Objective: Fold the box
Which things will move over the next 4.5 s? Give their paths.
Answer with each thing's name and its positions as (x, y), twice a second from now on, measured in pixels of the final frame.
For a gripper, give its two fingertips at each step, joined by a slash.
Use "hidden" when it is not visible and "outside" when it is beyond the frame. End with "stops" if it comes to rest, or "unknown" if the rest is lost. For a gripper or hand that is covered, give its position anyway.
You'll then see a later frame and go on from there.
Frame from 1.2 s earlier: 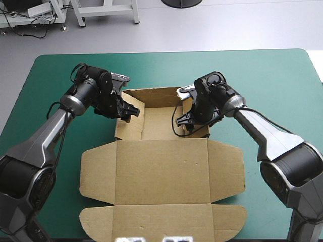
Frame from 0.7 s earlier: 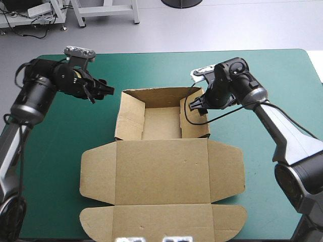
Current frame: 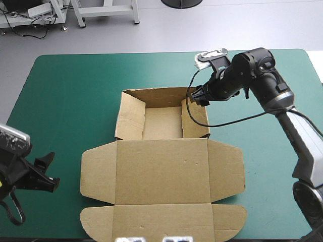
open cardboard box: (163, 169) (163, 169) (191, 174) (245, 143) (268, 137) stops
left gripper: (59, 180)/(53, 153) (55, 200)/(47, 174) (55, 200)/(46, 174) (54, 200)/(46, 173) (55, 197)/(45, 171) (55, 193)/(46, 167) stops
right gripper: (204, 105)/(199, 92) (195, 118)/(194, 110) (200, 120)/(202, 116) (272, 97)/(275, 94) (310, 99)/(314, 95) (304, 90)/(306, 81) (296, 64)/(295, 50) (279, 71)/(272, 48) (275, 148)/(272, 120) (262, 190)/(263, 168)

